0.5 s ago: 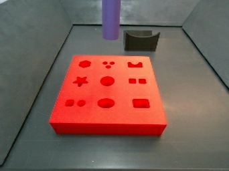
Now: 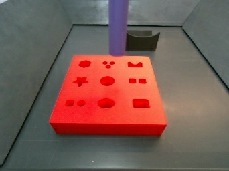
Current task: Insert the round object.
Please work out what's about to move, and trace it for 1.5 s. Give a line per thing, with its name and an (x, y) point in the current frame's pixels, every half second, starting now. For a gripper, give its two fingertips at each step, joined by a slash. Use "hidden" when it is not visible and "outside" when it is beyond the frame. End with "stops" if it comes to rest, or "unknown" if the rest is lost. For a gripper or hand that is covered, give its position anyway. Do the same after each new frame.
purple cylindrical peg: (118, 17) (116, 34) (104, 48) (107, 59)
gripper: outside (127, 14)/(106, 13) (114, 34)/(94, 33) (117, 43)/(99, 42)

